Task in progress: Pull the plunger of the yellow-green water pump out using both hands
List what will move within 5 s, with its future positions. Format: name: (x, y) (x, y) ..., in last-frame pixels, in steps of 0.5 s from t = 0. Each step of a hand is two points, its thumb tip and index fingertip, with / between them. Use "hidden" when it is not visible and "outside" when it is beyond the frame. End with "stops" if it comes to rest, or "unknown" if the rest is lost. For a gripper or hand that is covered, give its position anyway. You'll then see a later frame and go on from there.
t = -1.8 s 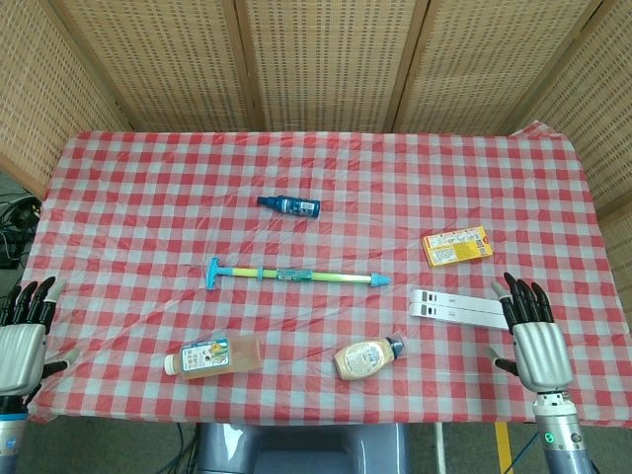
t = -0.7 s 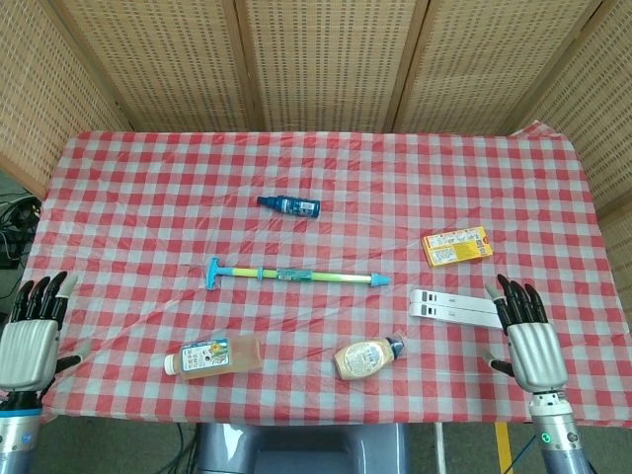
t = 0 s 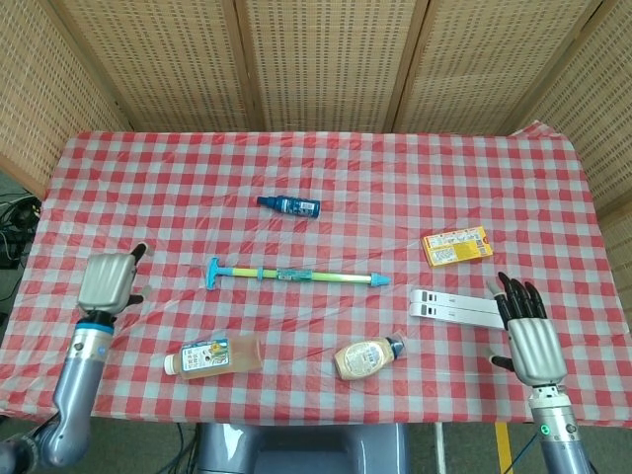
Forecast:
yellow-green water pump: (297, 276) (297, 276) (297, 276) (297, 276) (297, 283) (292, 277) (286, 249) (294, 250) (300, 253) stops
left robot hand: (149, 288)/(151, 250) (206, 274)/(214, 246) (230, 279)/(238, 258) (227, 279)/(234, 262) (227, 279)/(234, 262) (225, 268)/(227, 250) (210, 252)/(210, 231) (215, 251)/(216, 231) (219, 251)/(221, 233) stops
right robot hand: (486, 348)/(488, 282) (493, 347)/(500, 276) (495, 343)/(504, 272) (495, 343)/(505, 272) (493, 345)/(502, 273) (484, 340)/(494, 273) (452, 305)/(455, 247) (413, 294)/(411, 249) (389, 286)/(386, 252) stops

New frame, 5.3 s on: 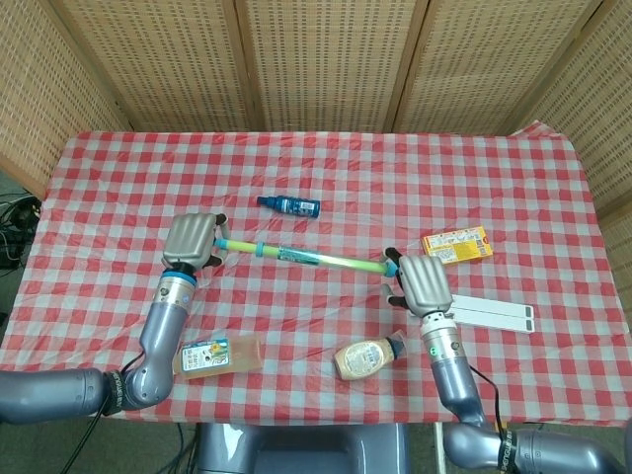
yellow-green water pump: (305, 257) (307, 258) (309, 258) (304, 261) (308, 260) (303, 260) (300, 261) (299, 259) (297, 259) (297, 270) (295, 288)
left robot hand: (224, 254)/(226, 235) (226, 256)/(228, 237) (228, 257)/(229, 239) (222, 260)/(223, 243) (209, 263)/(208, 245) (178, 264)/(176, 248) (165, 265)/(165, 249) (158, 264)/(157, 248) (153, 264)/(152, 247) (149, 275)/(149, 240) (145, 294)/(147, 229)
right robot hand: (384, 284)/(381, 260) (383, 283)/(380, 259) (382, 281)/(379, 259) (384, 277)/(383, 261) (409, 276)/(409, 258) (427, 273)/(428, 255) (436, 274)/(437, 256) (442, 272)/(442, 255) (445, 271)/(445, 254) (440, 280)/(443, 247) (431, 295)/(440, 236)

